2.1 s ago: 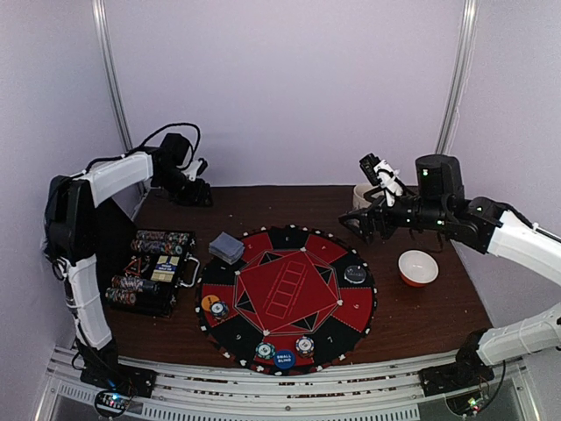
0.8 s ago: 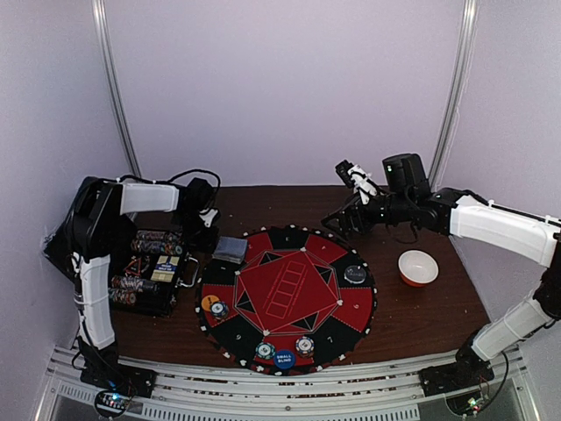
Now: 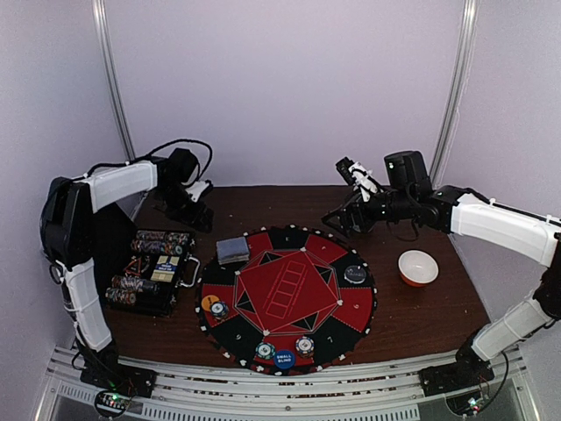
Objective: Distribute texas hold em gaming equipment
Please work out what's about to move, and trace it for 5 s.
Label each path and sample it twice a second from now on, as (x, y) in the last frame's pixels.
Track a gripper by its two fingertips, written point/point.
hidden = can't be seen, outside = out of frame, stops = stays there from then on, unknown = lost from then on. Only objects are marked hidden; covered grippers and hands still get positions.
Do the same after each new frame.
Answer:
deck of blue-backed cards: (233, 250) (233, 250) (233, 250) (233, 250) (233, 250) (232, 247) (242, 227) (250, 222) (256, 221) (257, 225) (257, 228)
left gripper: (210, 227)/(206, 231) (236, 245)/(224, 246) (238, 250)/(224, 257) (238, 252)/(225, 263) (237, 249)/(226, 262) (235, 245)/(227, 258) (246, 222)/(239, 237) (254, 217)/(247, 233) (260, 215)/(252, 232) (260, 220)/(252, 237) (260, 223)/(252, 241)
right gripper: (322, 218)/(323, 221) (321, 218)/(322, 221) (320, 218)/(321, 221) (319, 219)/(320, 222) (318, 220)/(319, 223) (318, 214)/(319, 217) (330, 179)/(331, 181) (297, 191)/(298, 199) (260, 207)/(263, 220) (255, 213)/(260, 226) (254, 218)/(260, 231)

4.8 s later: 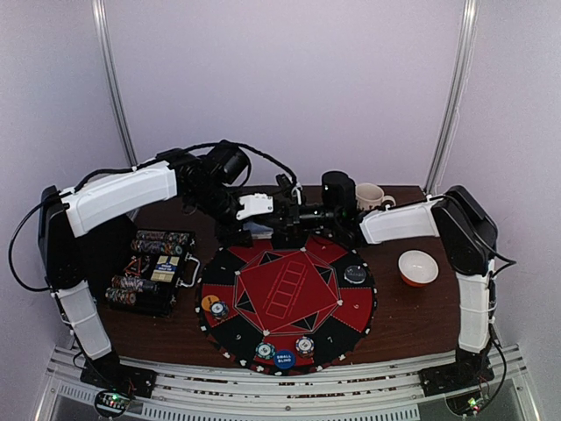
deck of blue-backed cards: (257, 228) (257, 228) (256, 229) (254, 231) (253, 234) (251, 234) (245, 232) (234, 226) (221, 216) stops
blue-backed playing card: hidden hidden hidden (263, 227) (268, 229) (285, 208) (300, 229) (283, 248) (234, 259) (210, 266) (212, 272)
left gripper: (260, 223)/(252, 241) (260, 223)/(251, 240) (259, 223)/(250, 240) (258, 225)/(249, 241) (257, 228)/(248, 243) (254, 229)/(246, 244) (248, 227)/(240, 243) (238, 220)/(231, 237) (224, 210)/(219, 228) stops
right gripper: (254, 217)/(261, 231) (256, 219)/(261, 230) (263, 222)/(265, 227) (268, 224)/(269, 227) (275, 223)/(276, 226) (292, 199)/(293, 202) (305, 220)/(307, 222) (289, 239)/(290, 242) (241, 253)/(241, 256) (216, 260)/(217, 263) (215, 257)/(219, 267)

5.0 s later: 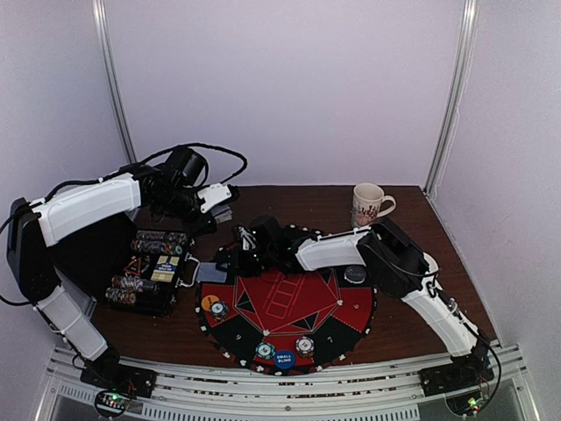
deck of blue-backed cards: (217, 215) (222, 216) (228, 216) (229, 217) (229, 219) (230, 224) (232, 224) (230, 224) (228, 228) stops
blue-backed playing card: hidden hidden hidden hidden hidden hidden hidden (245, 215) (278, 207) (339, 291) (347, 336)
left gripper: (220, 210)/(216, 228) (225, 210)/(220, 228) (230, 211)/(224, 229) (232, 212)/(225, 230) (232, 214)/(226, 232) (234, 218)/(228, 236) (235, 218)/(229, 235) (233, 219)/(228, 236) (231, 223)/(225, 240) stops
right gripper: (214, 260)/(218, 269) (224, 233)/(228, 244) (235, 205)/(238, 218) (234, 200)/(238, 212) (231, 210)/(234, 221) (232, 217)/(236, 224) (239, 218)/(240, 221) (251, 210)/(252, 212) (285, 201)/(287, 203) (341, 281)/(343, 283) (343, 324)/(346, 325)

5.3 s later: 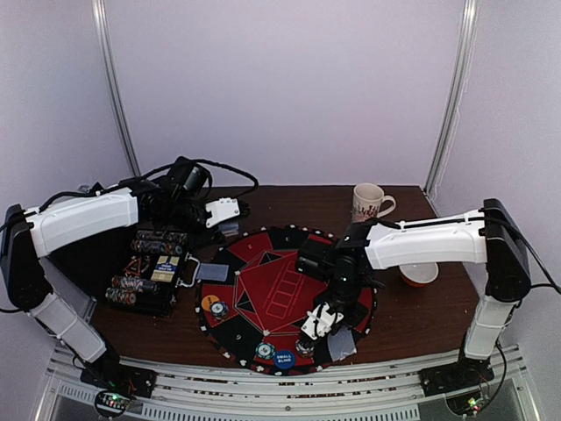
deck of blue-backed cards: (225, 228) (224, 227) (224, 225) (224, 223) (225, 221) (225, 222) (224, 221) (220, 223) (209, 211) stops
blue-backed playing card: hidden hidden hidden hidden hidden hidden (232, 218) (251, 204) (240, 229) (228, 250) (217, 268)
left gripper: (228, 223)/(223, 239) (227, 222)/(222, 239) (227, 220)/(222, 237) (227, 218)/(223, 235) (228, 216)/(224, 234) (228, 216)/(224, 235) (227, 216)/(223, 234) (223, 218)/(219, 235) (211, 205)/(208, 224) stops
right gripper: (334, 331)/(337, 332) (329, 332)/(343, 328) (312, 245)/(319, 245) (276, 191)/(276, 194) (238, 201)/(240, 211) (227, 212)/(231, 220) (236, 212)/(237, 215) (258, 198)/(259, 201) (249, 226)/(250, 228) (232, 240)/(236, 247) (221, 246)/(227, 256)

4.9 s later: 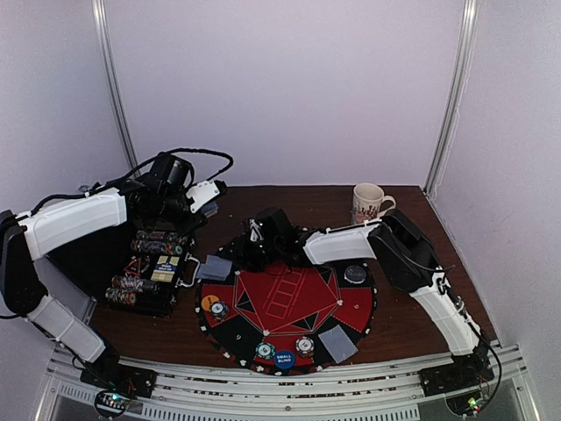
deck of blue-backed cards: (206, 210) (214, 212) (222, 215) (224, 212) (224, 212) (222, 214) (220, 217) stops
blue-backed playing card: hidden hidden hidden hidden hidden (229, 212) (253, 202) (320, 258) (355, 317) (348, 336) (352, 342)
left gripper: (208, 204)/(205, 223) (216, 207)/(213, 225) (224, 210)/(222, 228) (227, 207)/(225, 226) (226, 207)/(225, 226) (225, 208)/(222, 227) (223, 212)/(220, 230) stops
right gripper: (217, 252)/(224, 262) (240, 217)/(244, 224) (263, 181)/(264, 185) (236, 194)/(238, 206) (227, 205)/(230, 212) (233, 206)/(234, 210) (262, 194)/(263, 196) (322, 247)/(325, 249) (351, 312)/(354, 312) (342, 330)/(346, 329) (339, 337)/(348, 335)

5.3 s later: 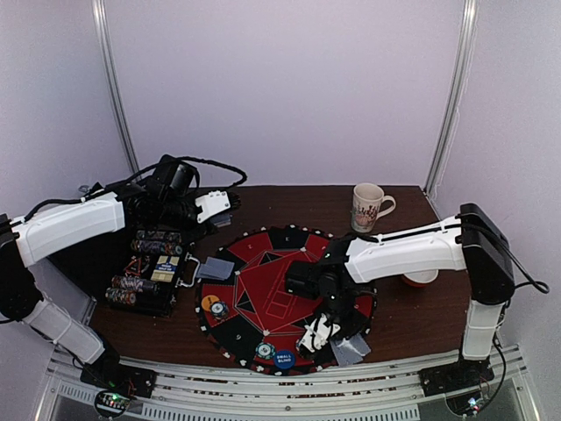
right gripper: (337, 341)/(349, 338) (331, 336)/(353, 330) (337, 316)/(352, 314) (293, 222)/(298, 223) (257, 190)/(257, 195) (233, 197)/(234, 206) (226, 207)/(229, 216) (220, 209)/(224, 216) (226, 211)/(228, 216) (234, 210)/(235, 212) (234, 210)/(235, 213)

